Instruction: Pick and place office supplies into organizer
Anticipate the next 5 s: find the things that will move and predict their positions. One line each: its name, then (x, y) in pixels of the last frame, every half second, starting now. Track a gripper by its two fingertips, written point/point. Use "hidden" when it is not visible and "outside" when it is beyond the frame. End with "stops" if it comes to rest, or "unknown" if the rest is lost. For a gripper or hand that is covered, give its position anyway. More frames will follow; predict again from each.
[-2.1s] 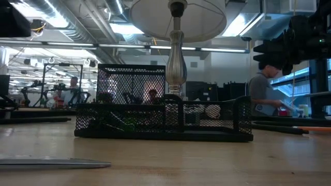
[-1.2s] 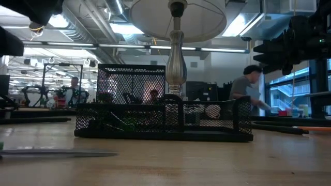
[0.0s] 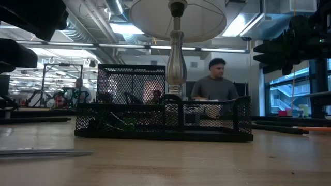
green-handled scissors: (16, 153) (13, 159) (20, 136) (32, 110) (62, 70) (91, 40) (110, 39) (127, 24) (143, 17) (155, 19) (160, 18)
robot's left gripper: outside outside outside outside (61, 64)/(44, 59) (110, 46)/(101, 43) (123, 50)/(113, 50) (148, 18)/(137, 18) (160, 23)/(150, 27) (164, 26)/(154, 30) (165, 24)/(157, 29)
robot's right gripper: (253, 50)/(253, 58) (253, 50)/(253, 58) (253, 50)/(253, 58) (253, 50)/(253, 58) (253, 47)/(252, 57) (269, 10)/(259, 26) outside/(254, 15) outside/(239, 2) outside/(211, 5) outside/(186, 3) outside/(185, 0)

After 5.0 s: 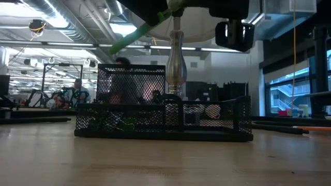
green-handled scissors: (160, 18) (152, 4) (160, 16) (159, 18) hidden hidden hidden hidden hidden hidden hidden
robot's left gripper: (165, 24)/(157, 29) (168, 15)/(158, 21) outside outside outside outside outside outside outside outside outside
robot's right gripper: outside/(185, 0) outside (185, 10)/(186, 12) (183, 24)/(183, 25) outside outside outside outside outside outside outside

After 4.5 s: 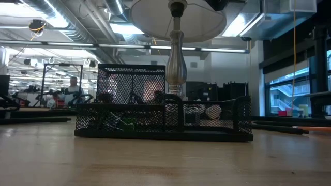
green-handled scissors: hidden hidden hidden hidden hidden hidden hidden hidden hidden (129, 3) (111, 5)

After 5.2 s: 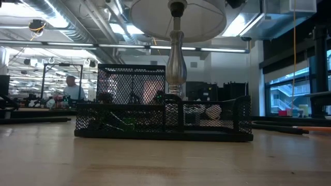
green-handled scissors: (111, 5) (102, 20) (114, 38) (126, 57) (135, 72) (132, 75) (129, 78) stops
black mesh desk organizer: (158, 110) (158, 110) (163, 110) (168, 110) (172, 111) stops
robot's left gripper: outside (88, 14)/(88, 13) (107, 36)/(106, 36) (113, 56)/(113, 56) (113, 60)/(110, 56) (101, 44)/(99, 40) (103, 37)/(102, 32) (105, 36)/(105, 31) (106, 36)/(105, 31) (108, 34)/(108, 30) (108, 34)/(109, 30)
robot's right gripper: outside outside outside outside outside outside/(207, 10) (291, 46)/(302, 61) outside (310, 122)/outside (302, 132)/(323, 135) (310, 134)/(321, 136)

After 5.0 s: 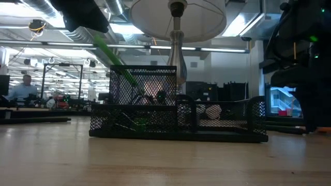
orange pencil: (321, 129) (322, 129) (314, 114) (300, 79) (233, 4) (207, 11) (183, 13) (150, 27) (142, 37) (136, 50) (138, 68)
silver lamp with white shade: (177, 44) (177, 44) (177, 44) (177, 44) (173, 42) (164, 39) stops
robot's left gripper: (108, 34)/(109, 30) (108, 34)/(109, 30) (108, 34)/(109, 30) (108, 34)/(109, 30) (108, 34)/(108, 29) (101, 31)/(101, 26) stops
robot's right gripper: (310, 134)/(321, 136) (313, 135)/(319, 136) (314, 134)/(316, 134) (267, 93)/(269, 94) outside outside/(170, 2) outside outside/(128, 1) (124, 11)/(125, 12) (117, 32)/(118, 33) (117, 44)/(119, 47)

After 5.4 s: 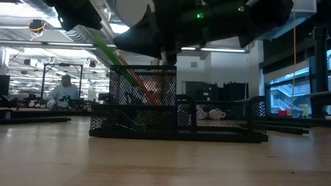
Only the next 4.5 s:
black pen: (275, 129) (275, 129) (275, 129) (275, 129) (275, 129) (275, 129) (275, 129) (275, 129) (275, 129) (267, 129)
robot's right gripper: (114, 41)/(117, 45) (119, 20)/(121, 25) (185, 30)/(185, 36) (260, 72)/(263, 76) (274, 101)/(284, 106) (285, 121)/(291, 125) (282, 104)/(288, 108) (293, 127)/(298, 125) (294, 143)/(300, 139) (297, 142)/(298, 141)

